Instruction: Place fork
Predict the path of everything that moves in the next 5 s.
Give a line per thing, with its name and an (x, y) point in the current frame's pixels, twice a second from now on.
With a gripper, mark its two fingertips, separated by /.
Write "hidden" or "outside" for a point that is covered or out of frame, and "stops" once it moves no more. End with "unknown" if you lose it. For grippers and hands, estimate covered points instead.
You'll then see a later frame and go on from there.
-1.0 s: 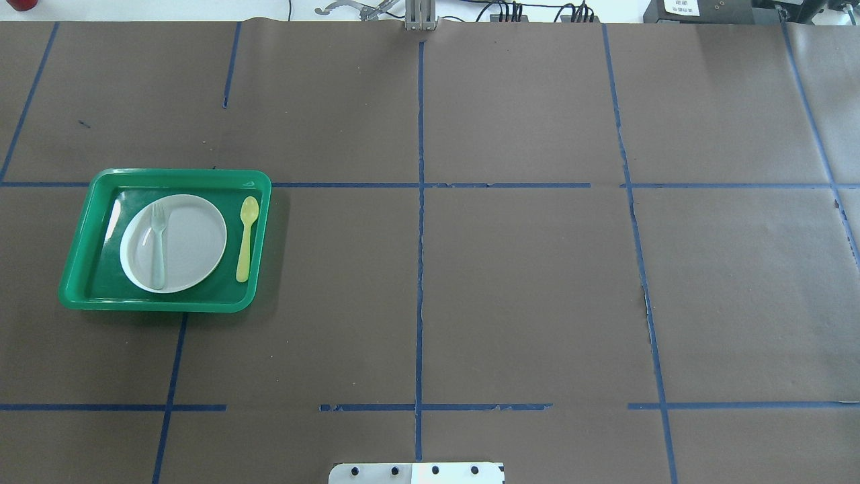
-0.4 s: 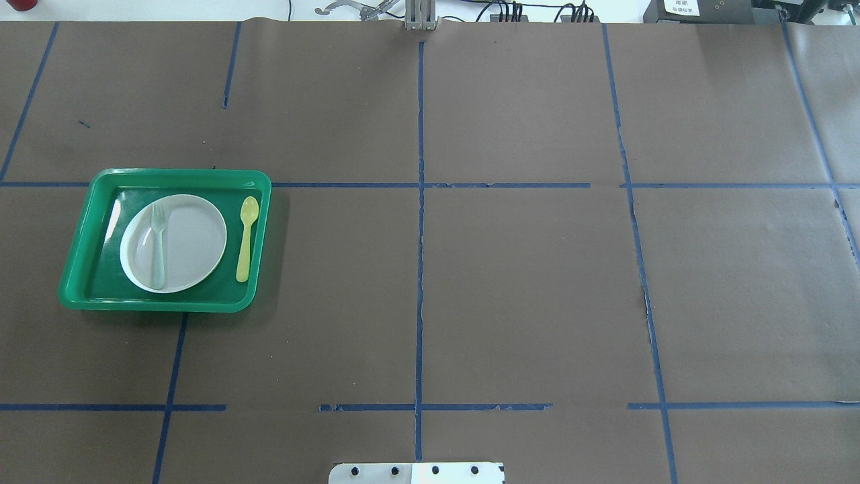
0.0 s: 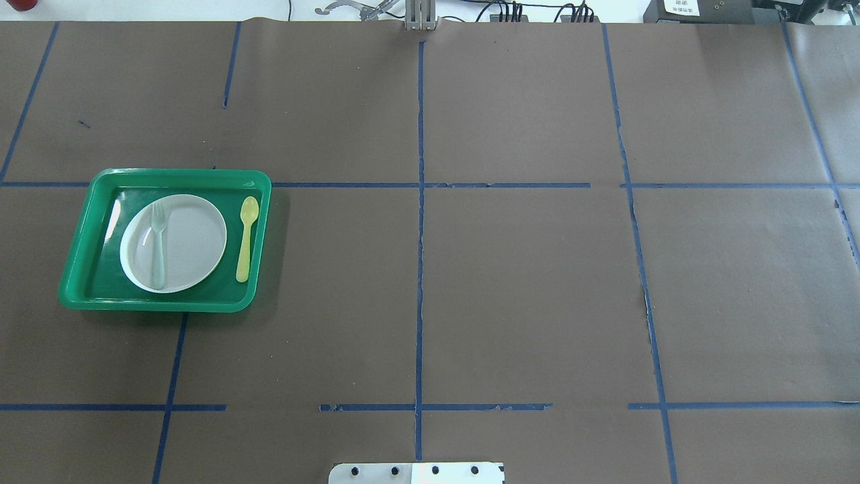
pale green plastic fork: (159, 245) (159, 245) (159, 245) (159, 245) (159, 245) (159, 245) (159, 245) (157, 245) (153, 245) (121, 224) (97, 222)
black robot gripper: outside outside (21, 190)/(78, 184) (77, 210)/(133, 203) (120, 231)/(170, 228) (130, 243)/(172, 241) (137, 247)/(170, 244) (146, 249)/(162, 247) (150, 247)/(159, 247) (120, 226)/(128, 225) (94, 226)/(103, 225)

